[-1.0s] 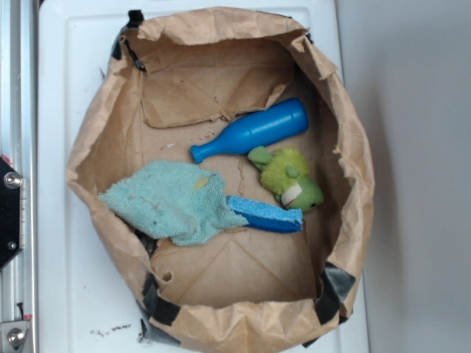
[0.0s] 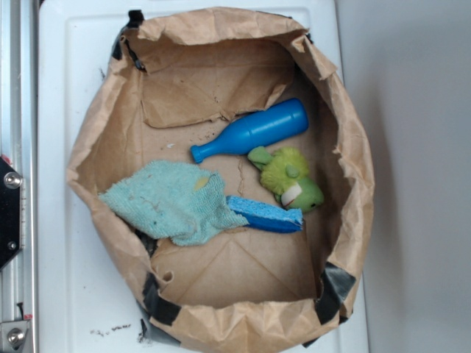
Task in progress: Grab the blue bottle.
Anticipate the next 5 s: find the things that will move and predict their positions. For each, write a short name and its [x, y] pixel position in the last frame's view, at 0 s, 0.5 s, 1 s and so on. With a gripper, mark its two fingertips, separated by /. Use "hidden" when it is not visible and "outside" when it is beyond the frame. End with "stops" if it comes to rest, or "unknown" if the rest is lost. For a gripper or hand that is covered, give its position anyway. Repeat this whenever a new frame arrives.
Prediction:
green plush toy: [288, 178] [288, 178] [288, 178] [288, 178] [288, 178] [288, 178] [288, 178] [289, 178] [291, 177] [294, 177] [304, 180]
blue sponge: [263, 215] [263, 215] [263, 215] [263, 215] [263, 215] [263, 215] [263, 215] [262, 213] [261, 211] [262, 211] [274, 216]
teal cloth: [172, 201] [172, 201] [172, 201] [172, 201] [172, 201] [172, 201] [172, 201] [172, 202] [171, 203] [173, 204] [182, 201]
black robot gripper: outside outside [265, 228]/[259, 128] [270, 223]/[268, 133] [273, 222]/[272, 134] [259, 202]/[252, 118] [244, 182]/[232, 102] [235, 177]/[220, 102] [230, 184]/[214, 112] [228, 189]/[213, 120] [244, 187]/[232, 119]

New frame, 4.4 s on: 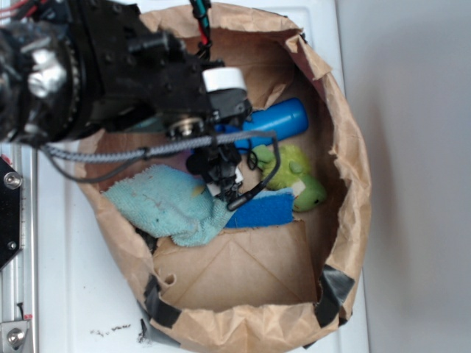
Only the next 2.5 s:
blue plastic bottle: [253, 131] hidden hidden hidden hidden [238, 159]
green plush toy: [292, 176] [302, 179] [311, 182] [322, 182] [332, 179] [322, 212]
blue sponge: [259, 210] [271, 215] [284, 221] [295, 224] [292, 224] [286, 239]
teal cloth: [171, 204] [180, 202] [190, 199] [200, 197] [195, 199] [185, 204]
black robot gripper: [225, 189]/[209, 121] [241, 187]/[228, 120] [257, 185]/[247, 119] [276, 182]/[269, 117] [293, 182]/[289, 116] [277, 197]/[269, 117]

